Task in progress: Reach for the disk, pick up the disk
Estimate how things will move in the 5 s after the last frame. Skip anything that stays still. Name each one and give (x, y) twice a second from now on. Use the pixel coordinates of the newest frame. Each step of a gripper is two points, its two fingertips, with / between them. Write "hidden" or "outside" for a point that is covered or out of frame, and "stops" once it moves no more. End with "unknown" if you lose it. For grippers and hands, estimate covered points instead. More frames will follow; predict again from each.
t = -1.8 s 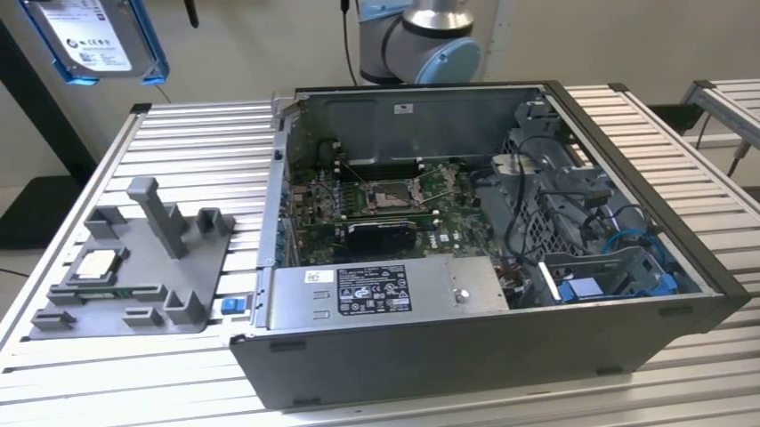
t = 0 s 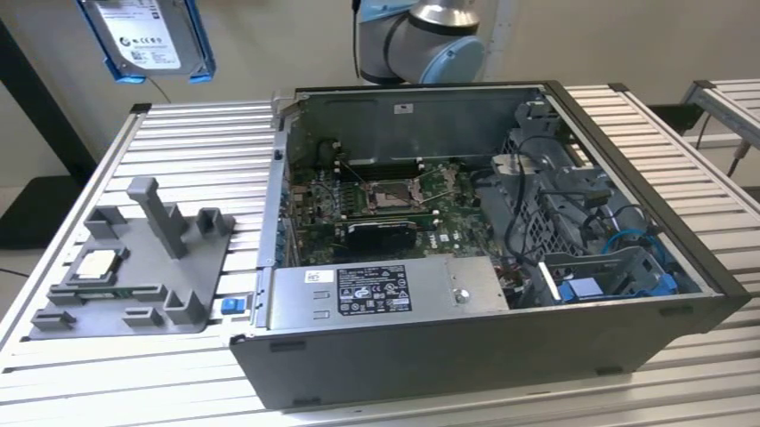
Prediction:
hard disk in blue caddy: (141, 21) (156, 21) (171, 20) (186, 20) (200, 19) (214, 18) (229, 17) (244, 17) (259, 16) (274, 16) (288, 15)
gripper: (110, 4)/(110, 4) (124, 4)/(124, 4) (141, 3)/(141, 3) (155, 3)/(155, 3) (170, 3)/(170, 3) (186, 2)/(186, 2) (203, 2)/(203, 2) (218, 1)/(218, 1) (234, 1)/(234, 1) (248, 0)/(248, 0) (262, 0)/(262, 0)

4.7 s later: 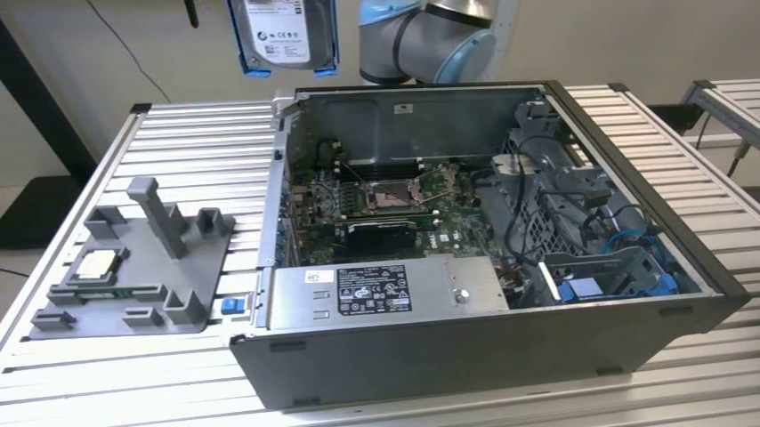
hard disk in blue caddy: (280, 15) (293, 15) (306, 14) (319, 14) (331, 13) (343, 12) (356, 12) (368, 11) (380, 11) (392, 10) (404, 9)
gripper: (254, 0)/(254, 0) outside outside outside outside outside outside outside outside outside outside

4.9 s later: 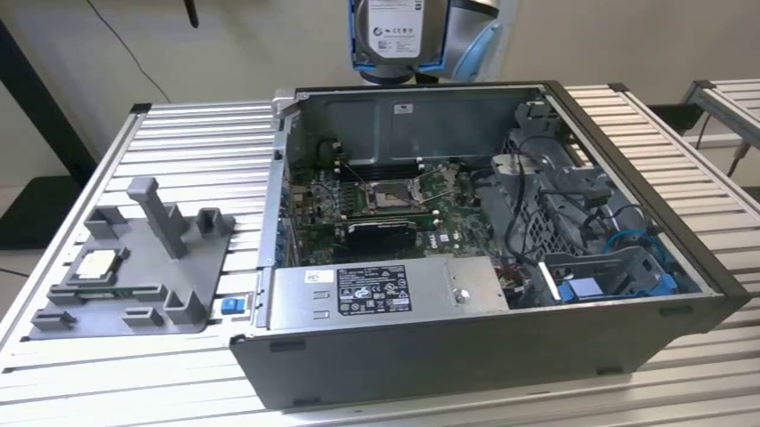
hard disk in blue caddy: (401, 9) (413, 9) (425, 9) (437, 8) (448, 8) (458, 7) (468, 7) (479, 7) (489, 6) (499, 6) (509, 6)

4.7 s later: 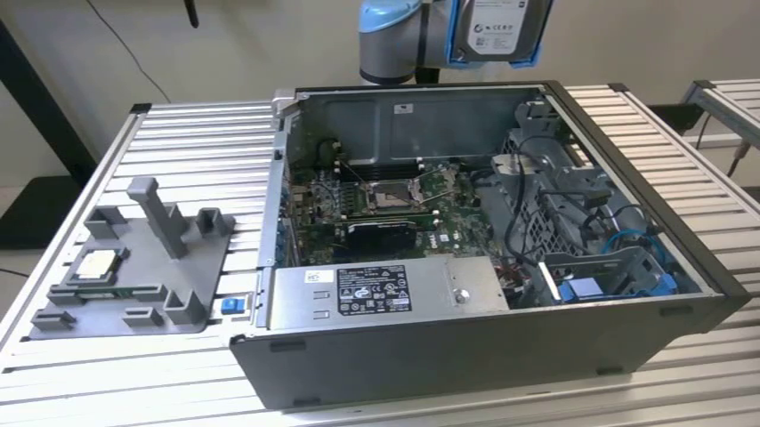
hard disk in blue caddy: (503, 6) (512, 5) (515, 5) (515, 5) (515, 5) (517, 5) (520, 7) (525, 10) (530, 13) (536, 17) (541, 20)
gripper: outside outside outside outside outside outside outside outside (508, 3)/(508, 3) (512, 7)/(512, 7) (518, 12)/(518, 12)

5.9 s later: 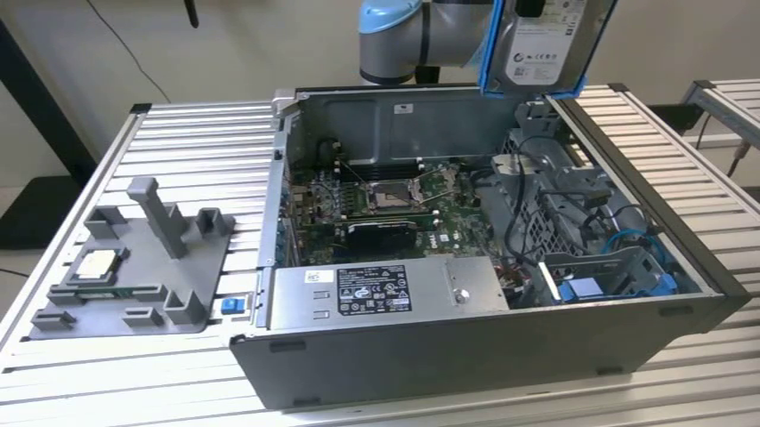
hard disk in blue caddy: (550, 26) (556, 32) (563, 39) (570, 45) (576, 51) (583, 57) (590, 63) (597, 69) (607, 78) (616, 86) (626, 95)
gripper: (528, 22)/(528, 22) (533, 28)/(533, 28) (539, 33)/(539, 33) (545, 39)/(545, 39) (551, 45)/(551, 45) (557, 51)/(557, 51) (562, 56)/(562, 56) (568, 63)/(568, 63) (576, 71)/(576, 71) (586, 80)/(586, 80) (596, 89)/(596, 89)

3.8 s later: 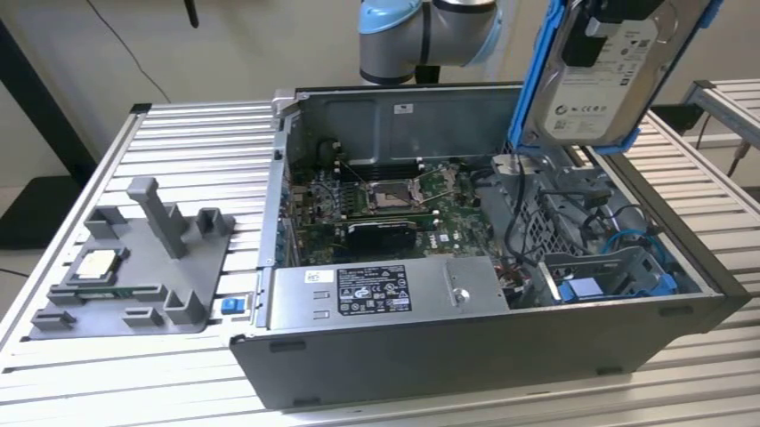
hard disk in blue caddy: (603, 75) (612, 83) (622, 92) (631, 100) (643, 110) (654, 121) (658, 134) (659, 145) (660, 155) (660, 165) (656, 176)
gripper: (572, 68)/(572, 68) (582, 76)/(582, 76) (592, 85)/(592, 85) (602, 94)/(602, 94) (615, 104)/(615, 104) (629, 118)/(629, 118) (635, 133)/(635, 133) (634, 143)/(634, 143) (637, 155)/(637, 155) (638, 168)/(638, 168) (638, 180)/(638, 180)

